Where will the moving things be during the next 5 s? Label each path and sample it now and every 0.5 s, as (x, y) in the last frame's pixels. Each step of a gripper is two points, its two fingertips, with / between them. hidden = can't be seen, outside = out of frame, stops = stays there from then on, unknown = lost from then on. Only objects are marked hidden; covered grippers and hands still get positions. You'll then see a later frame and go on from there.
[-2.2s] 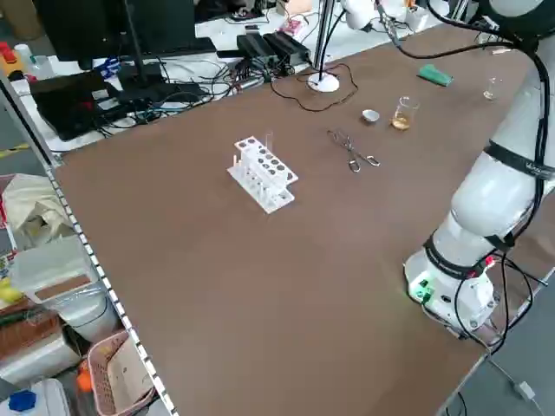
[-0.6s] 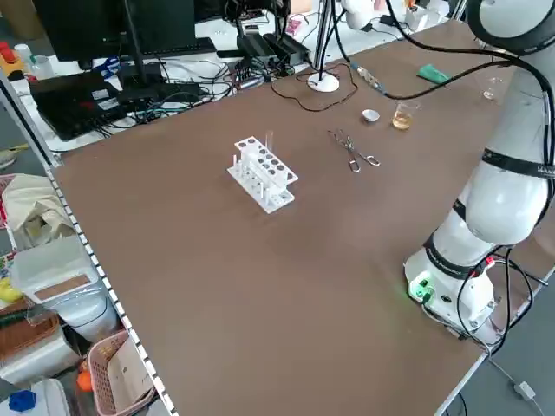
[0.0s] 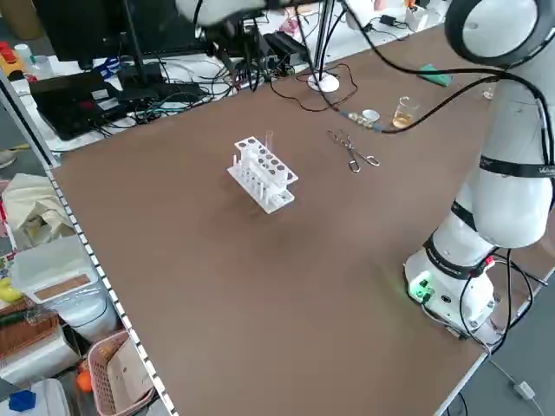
left gripper: (238, 90)/(267, 81) (242, 102)/(267, 103) (246, 114)/(267, 124) (250, 121)/(271, 132) (254, 128)/(274, 140) (258, 134)/(277, 148) (259, 136)/(278, 150) stops
right gripper: outside outside outside outside outside (493, 63)/(513, 71) (491, 72)/(511, 80) (489, 81)/(509, 89) (486, 83)/(505, 92) (483, 86)/(501, 95) (480, 88)/(497, 98)

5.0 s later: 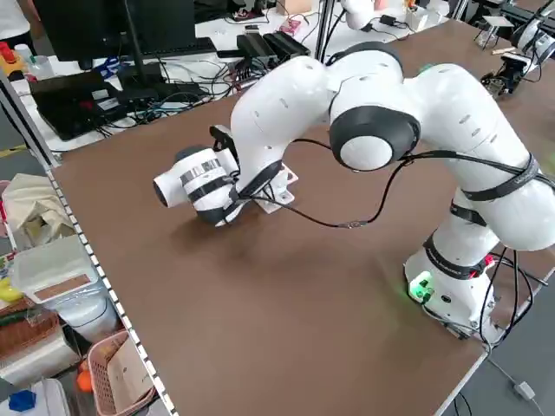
left gripper: (262, 138)/(279, 151) (263, 137)/(277, 148) (265, 136)/(275, 145) (266, 136)/(272, 142) (266, 133)/(271, 138) (266, 128)/(271, 133) (267, 124)/(272, 128) (267, 119)/(273, 123) (268, 113)/(274, 118) (269, 106)/(274, 110) (270, 98)/(275, 103)
right gripper: (480, 88)/(497, 98) (480, 87)/(497, 97) (481, 86)/(498, 97) (481, 81)/(499, 92) (482, 76)/(501, 87) (485, 76)/(501, 88) (486, 78)/(501, 90) (487, 82)/(502, 93) stops

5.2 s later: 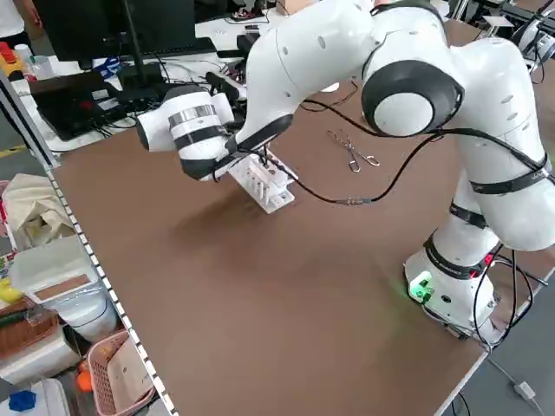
glass test tube: hidden hidden hidden (319, 96) (335, 92) (349, 89) (361, 87) (366, 91) (371, 96) (378, 97) (382, 98)
left gripper: (271, 95)/(276, 100) (288, 90)/(293, 94) (305, 85)/(310, 89) (322, 80)/(327, 85) (337, 78)/(342, 82) (351, 76)/(356, 79) (364, 75)/(369, 78) (370, 79)/(375, 82) (376, 84)/(381, 87) (382, 85)/(388, 88) (387, 88)/(393, 91)
right gripper: (487, 85)/(499, 93) (487, 85)/(499, 93) (487, 85)/(499, 93) (487, 84)/(498, 92) (486, 83)/(497, 91) (481, 80)/(492, 88) (473, 78)/(485, 86) (464, 80)/(477, 87) (455, 81)/(468, 88) stops

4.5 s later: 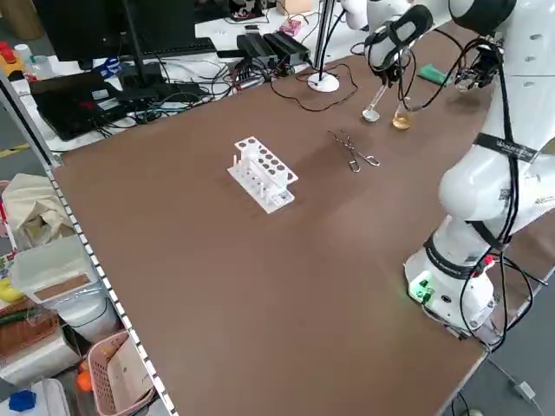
glass test tube: (378, 97) (382, 98) (386, 99) (387, 99) (389, 99) (391, 99) (393, 100) stops
left gripper: (382, 85)/(388, 88) (387, 88)/(393, 91) (391, 91)/(397, 94) (393, 92)/(398, 95) stops

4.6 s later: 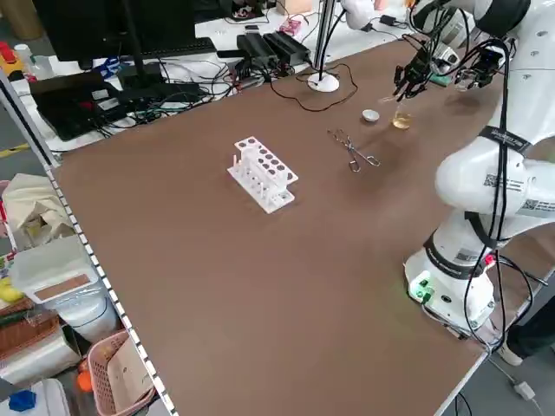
glass test tube: (394, 98) (395, 96) (396, 93) (397, 93) (397, 94) (398, 93) (399, 92) (400, 93) (401, 94) (399, 89) (381, 75)
left gripper: (394, 94)/(399, 101) (395, 93)/(399, 99) (396, 91)/(400, 97) (397, 91)/(400, 98) (397, 92)/(401, 99) (398, 91)/(401, 98) (398, 89)/(402, 96) (399, 90)/(403, 97) (401, 90)/(404, 97) (399, 86)/(403, 93) (381, 72)/(386, 77)

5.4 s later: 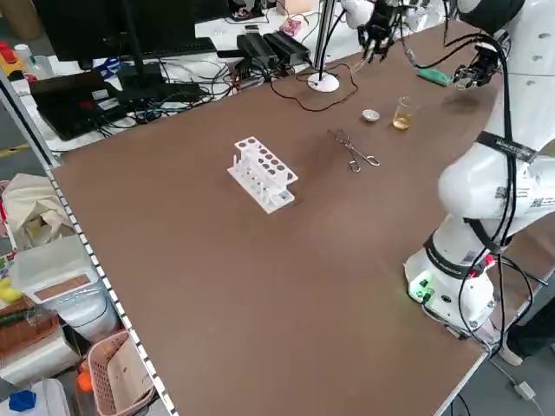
glass test tube: (363, 62) (318, 71) (287, 80) (276, 93) (266, 106) hidden hidden hidden hidden hidden hidden
small clear glass beaker: (462, 81) (455, 83) (450, 84) hidden hidden hidden hidden hidden hidden hidden hidden
left gripper: (363, 58)/(369, 62) (318, 65)/(324, 70) (286, 73)/(293, 78) (277, 81)/(283, 86) (267, 90)/(273, 95) (265, 106)/(272, 110) (267, 119)/(273, 123) (267, 126)/(273, 130) (268, 132)/(274, 136) stops
right gripper: (454, 81)/(467, 88) (445, 83)/(459, 91) (437, 84)/(451, 92) (428, 85)/(441, 93) (419, 85)/(432, 93) (414, 87)/(427, 96) (410, 90)/(423, 98) (409, 90)/(422, 99) stops

